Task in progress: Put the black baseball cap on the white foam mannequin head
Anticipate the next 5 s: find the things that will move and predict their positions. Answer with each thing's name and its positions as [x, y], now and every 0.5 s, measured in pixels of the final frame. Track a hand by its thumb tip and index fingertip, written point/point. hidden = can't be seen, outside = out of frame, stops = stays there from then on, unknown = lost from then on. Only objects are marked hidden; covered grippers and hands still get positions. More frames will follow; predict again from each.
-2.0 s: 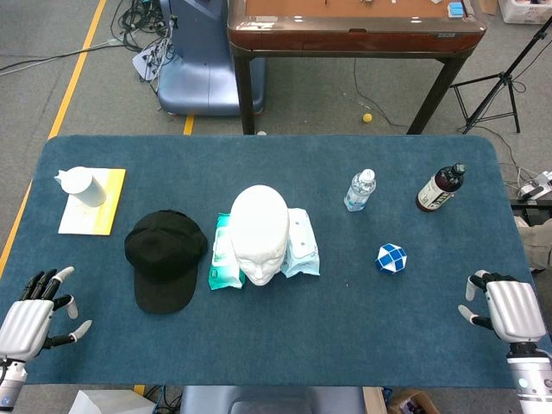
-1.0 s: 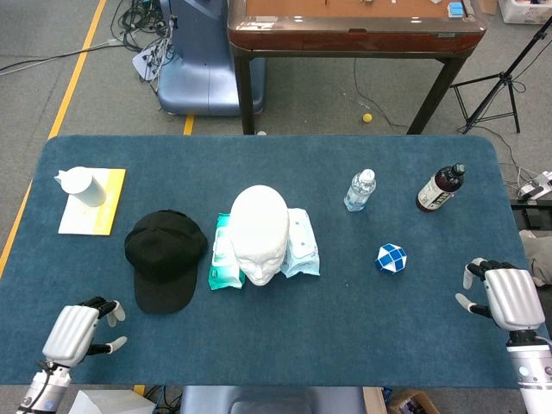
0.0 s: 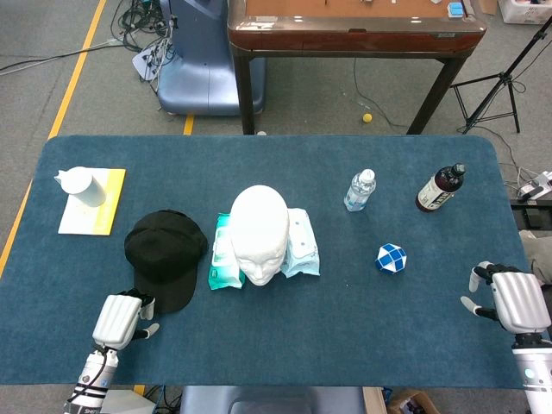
black baseball cap: [166, 260] [166, 260] [166, 259] [166, 258] [167, 252] [168, 246] [170, 239] [171, 236] [174, 234] [174, 231] [169, 227]
left robot hand: [159, 325]/[151, 317] [157, 323]/[149, 317] [155, 318]/[147, 312] [153, 311]/[144, 304] [153, 303]/[147, 288] [152, 296]/[147, 278] [149, 288]/[145, 273] [150, 283]/[148, 271] [153, 280]/[153, 270] [150, 275]/[151, 265] [140, 265]/[141, 257]

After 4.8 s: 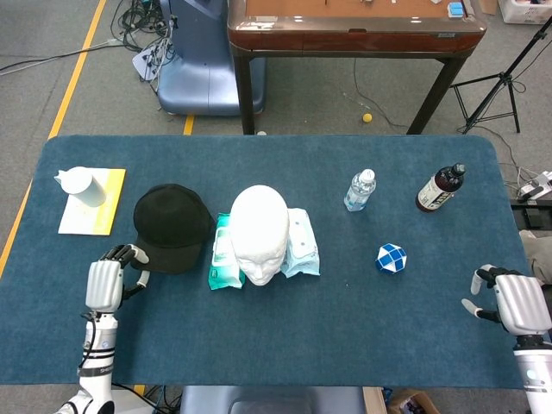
black baseball cap: [172, 229] [163, 224] [138, 224] [130, 216] [135, 196] [143, 171] [181, 155] [212, 159] [238, 170] [250, 196] [252, 225]
left robot hand: [147, 270]/[147, 261] [131, 258]/[132, 250] [110, 242]/[110, 234] [101, 225]/[101, 218] [109, 206]/[110, 198] [120, 182]/[120, 173] [160, 163]/[162, 156] [197, 172]/[199, 165] [226, 191]/[229, 182] [234, 222]/[238, 213] [239, 271]/[242, 260]

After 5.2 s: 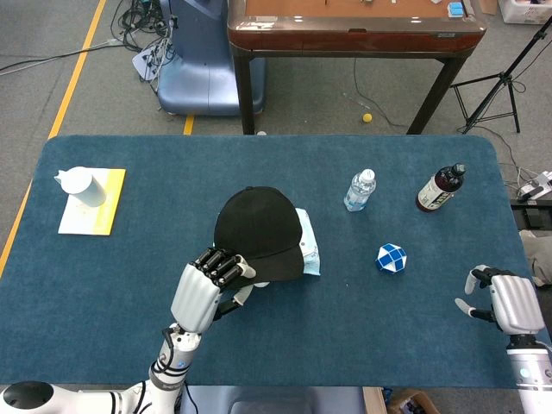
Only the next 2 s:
left robot hand: [251, 285]/[254, 275] [252, 304]/[256, 294] [247, 310]/[259, 273] [211, 309]/[218, 258] [160, 303]/[153, 250]

